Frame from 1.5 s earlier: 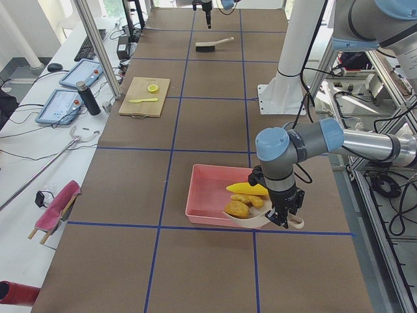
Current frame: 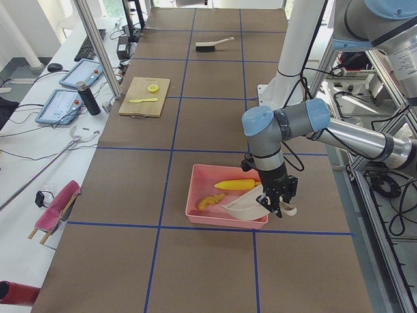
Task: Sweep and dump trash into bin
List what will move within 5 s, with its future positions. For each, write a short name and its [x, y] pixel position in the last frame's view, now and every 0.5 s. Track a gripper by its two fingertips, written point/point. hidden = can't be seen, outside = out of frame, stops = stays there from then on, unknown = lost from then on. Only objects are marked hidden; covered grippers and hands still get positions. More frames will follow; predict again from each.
beige dustpan: [253, 205] [230, 191] [207, 177] [193, 153] [181, 127] [193, 119] [206, 112] [214, 115] [220, 122] [224, 128] [224, 131]
robot's left gripper: [284, 214]/[285, 214] [273, 205]/[274, 205] [245, 191]/[245, 191] [207, 165]/[207, 165] [190, 144]/[190, 144] [197, 132]/[198, 132] [212, 126]/[212, 126] [222, 135]/[222, 135] [227, 142]/[227, 142] [228, 146]/[228, 146] [228, 149]/[229, 149]

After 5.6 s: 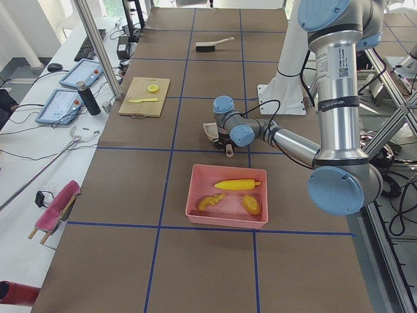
robot's left gripper: [229, 151]/[229, 151] [225, 149]/[232, 149] [218, 144]/[234, 142] [210, 140]/[227, 133] [197, 148]/[208, 132] [189, 183]/[191, 161] [207, 211]/[203, 188] [212, 229]/[206, 206] [204, 237]/[199, 214] [199, 236]/[193, 213] [200, 239]/[194, 216]

